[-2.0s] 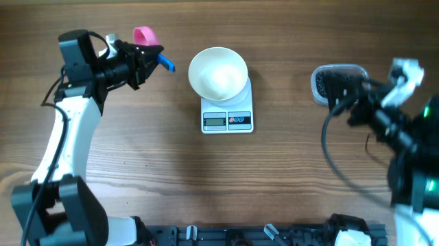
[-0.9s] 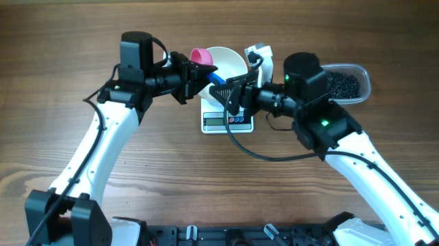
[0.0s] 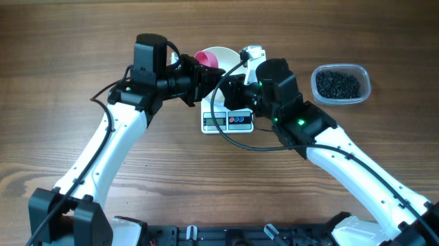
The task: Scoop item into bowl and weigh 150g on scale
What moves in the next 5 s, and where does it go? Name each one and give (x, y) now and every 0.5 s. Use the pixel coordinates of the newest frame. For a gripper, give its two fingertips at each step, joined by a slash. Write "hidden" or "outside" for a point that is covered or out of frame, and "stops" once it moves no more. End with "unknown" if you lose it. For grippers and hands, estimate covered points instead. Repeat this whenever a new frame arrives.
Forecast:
pink scoop with blue handle: (210, 65) (226, 70) (319, 57) (352, 83) stops
robot's left gripper: (223, 79)/(224, 74) (218, 86)/(233, 63) (215, 81)/(236, 71) (209, 84)/(232, 77) (207, 84)/(231, 78) (207, 85)/(231, 78) (205, 85)/(230, 78) stops
robot's right gripper: (218, 80)/(219, 80) (240, 76)/(240, 76) (350, 72)/(351, 72) (354, 79)/(355, 79) (337, 79)/(337, 79) (349, 78)/(349, 78) (351, 81)/(352, 81) (342, 80)/(348, 84) (334, 75)/(356, 88) (343, 58)/(367, 71) (351, 39)/(376, 49)

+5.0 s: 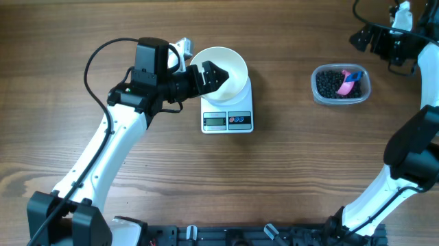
robot's left gripper: (203, 84)/(228, 76) (215, 68)/(219, 67) (210, 84)/(211, 84) (216, 118)/(219, 119) (229, 68)/(230, 68) (236, 76)/(236, 76) (248, 76)/(250, 77) (252, 78)/(252, 79) (250, 75)/(250, 75) (226, 97)/(228, 98) (231, 135)/(252, 161)

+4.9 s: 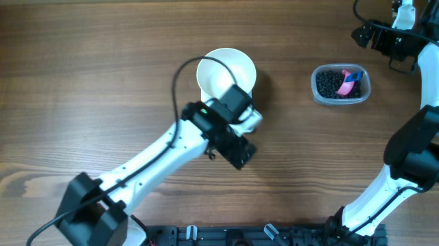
robot's left gripper: (223, 134)/(247, 157) (235, 133)/(250, 161) (234, 134)/(249, 163) (231, 132)/(245, 160) (232, 130)/(246, 158) (230, 123)/(244, 150) (230, 121)/(243, 149) (231, 121)/(241, 150) (231, 119)/(243, 147) (231, 119)/(244, 147) (250, 129)/(266, 159)

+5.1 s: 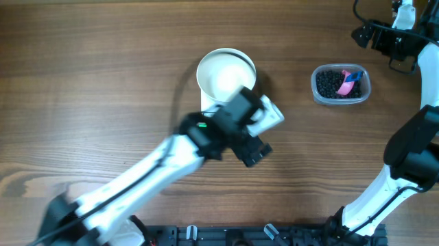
robot's left gripper: (248, 122)/(267, 152) (129, 64)/(166, 64) (88, 76)/(120, 64) (88, 77)/(120, 65) (88, 77)/(120, 65) (105, 84)/(135, 73) (209, 122)/(233, 139) (225, 123)/(245, 146) (227, 125)/(242, 152) (230, 125)/(240, 154) (232, 127)/(242, 156)

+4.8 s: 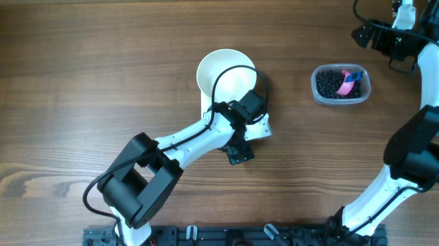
robot's left gripper: (232, 127)/(241, 156) (232, 127)/(242, 156) (232, 124)/(242, 153) (231, 122)/(243, 151) (231, 121)/(243, 149) (231, 120)/(242, 148) (231, 123)/(239, 152) (232, 122)/(241, 150) (231, 117)/(243, 145) (239, 112)/(258, 139) (136, 55)/(169, 56)

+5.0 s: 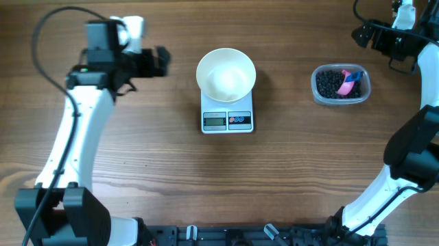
white bowl: (226, 75) (226, 75) (226, 75) (226, 75) (248, 80) (282, 87) (281, 89) (279, 90) (276, 82) (273, 74) (252, 72)
robot's left gripper: (136, 55)/(169, 56) (105, 74)/(134, 63) (110, 88)/(137, 76) (116, 111)/(144, 98) (184, 117)/(212, 128) (206, 110)/(229, 127) (230, 56)/(247, 64) (244, 64)/(254, 68) (251, 80)/(263, 85) (257, 84)/(257, 84) (212, 64)/(212, 64)

